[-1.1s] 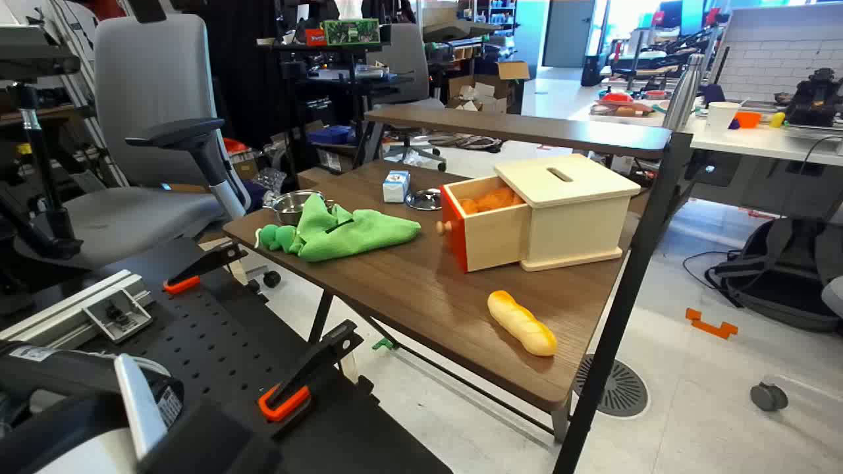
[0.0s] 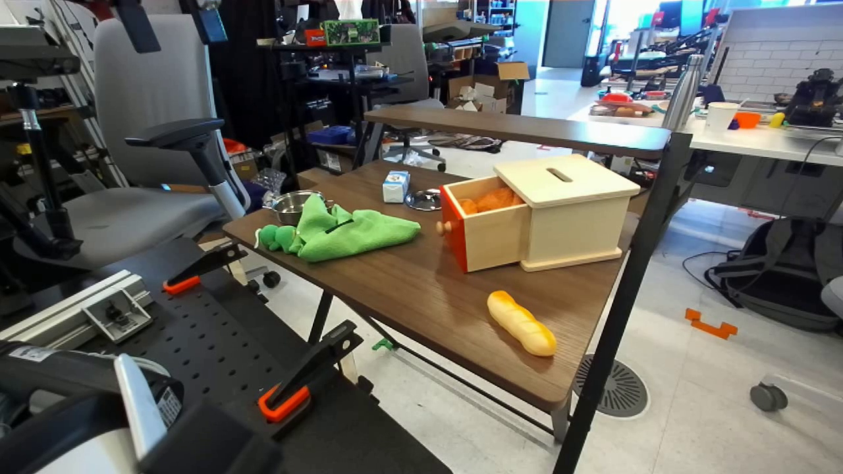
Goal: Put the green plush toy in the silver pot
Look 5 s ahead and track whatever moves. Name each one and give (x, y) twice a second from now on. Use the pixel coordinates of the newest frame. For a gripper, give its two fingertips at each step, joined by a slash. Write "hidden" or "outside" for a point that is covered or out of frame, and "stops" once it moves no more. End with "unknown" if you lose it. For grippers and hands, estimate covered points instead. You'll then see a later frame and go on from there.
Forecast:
green plush toy: (278, 238) (278, 238) (278, 238) (278, 238) (278, 238) (278, 238) (279, 239) (284, 240) (291, 240) (291, 234) (272, 219)
gripper: (213, 46)/(153, 53) (245, 103)/(172, 104) (269, 159)/(202, 159) (276, 194)/(215, 197) (295, 207)/(238, 215) (296, 219)/(241, 229) (293, 223)/(245, 232) (285, 229)/(269, 231) (285, 229)/(282, 230) (286, 224)/(283, 225) (262, 210)/(259, 211)

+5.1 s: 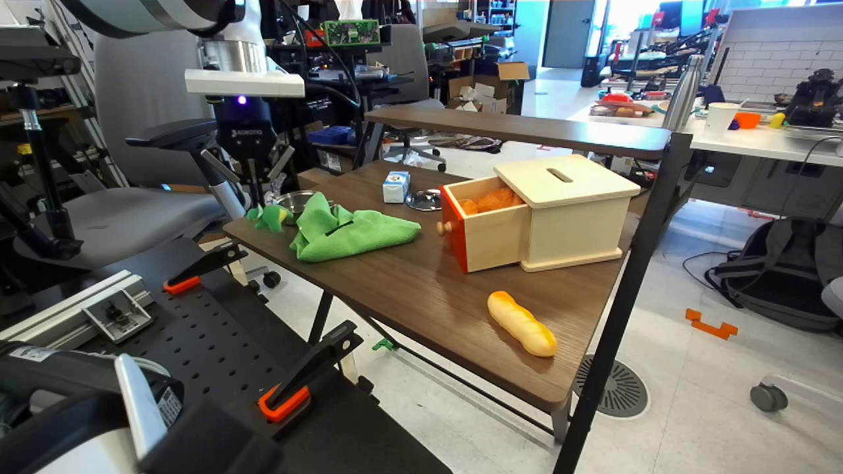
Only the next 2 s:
green plush toy: (269, 217) (281, 177) (286, 180) (291, 187) (295, 194)
gripper: (260, 206)/(257, 206) (272, 163)/(269, 164) (278, 155)/(276, 155) (282, 169)/(279, 169) (289, 182)/(287, 183)

